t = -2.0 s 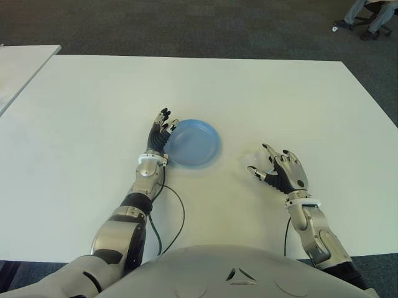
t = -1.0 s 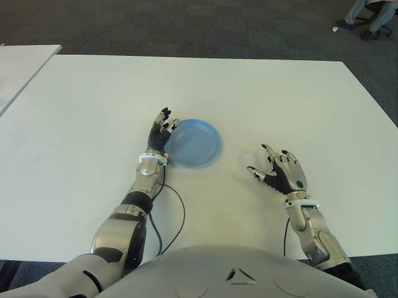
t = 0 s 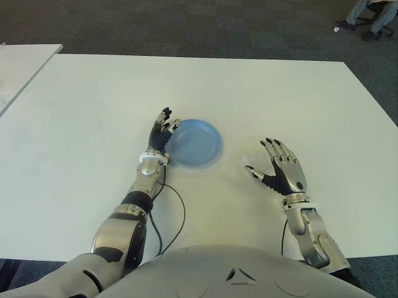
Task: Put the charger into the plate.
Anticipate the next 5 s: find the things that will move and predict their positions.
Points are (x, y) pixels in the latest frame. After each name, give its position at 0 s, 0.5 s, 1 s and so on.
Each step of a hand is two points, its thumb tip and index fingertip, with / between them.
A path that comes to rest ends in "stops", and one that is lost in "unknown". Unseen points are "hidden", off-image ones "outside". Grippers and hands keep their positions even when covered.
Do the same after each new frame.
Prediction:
right robot hand: (245, 166)/(261, 142) (245, 166)/(261, 140) (243, 166)/(259, 140) (239, 164)/(254, 141) (236, 161)/(252, 140) (235, 159)/(251, 138) (235, 159)/(250, 137) (235, 162)/(249, 140) (235, 164)/(249, 142) (236, 166)/(248, 144) (237, 168)/(249, 146)

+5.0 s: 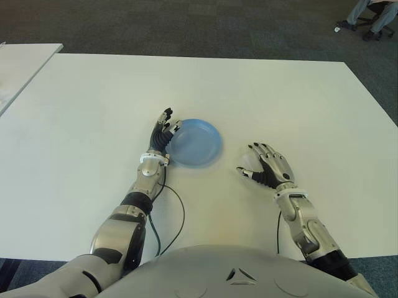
white charger: (256, 163) (256, 163) (256, 163) (260, 163) (262, 163) (262, 163) (261, 162) (251, 149) (238, 136) (225, 135) (212, 137)
left robot hand: (181, 122)/(170, 109) (181, 122)/(170, 109) (182, 122)/(170, 109) (179, 122)/(168, 109) (177, 121)/(165, 108) (175, 120)/(163, 108) (171, 120)/(158, 108) (165, 118)/(152, 107) (160, 117)/(149, 107) stops
right robot hand: (237, 168)/(249, 146) (238, 169)/(249, 147) (240, 171)/(251, 147) (240, 172)/(255, 150) (241, 173)/(257, 152) (241, 173)/(256, 152) (240, 171)/(254, 150) (229, 160)/(244, 136) (217, 148)/(231, 123) (206, 148)/(218, 122) (194, 150)/(205, 124)

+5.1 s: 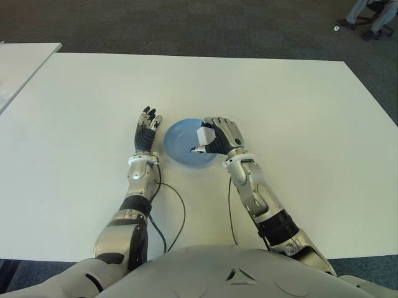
white charger: (209, 137) (204, 147) stops
left robot hand: (160, 116)/(149, 107) (162, 117)/(150, 108) (164, 119)/(151, 109) (164, 119)/(152, 109) (165, 119)/(153, 109) (166, 120)/(154, 110) (166, 121)/(154, 110) (166, 122)/(155, 110) stops
right robot hand: (191, 150)/(202, 125) (188, 148)/(197, 132) (187, 148)/(196, 133) (187, 149)/(195, 132) (187, 147)/(198, 118) (192, 143)/(204, 112) (199, 141)/(214, 113) (207, 139)/(223, 114) (214, 136)/(229, 114) (220, 131)/(233, 112) (226, 126)/(236, 110)

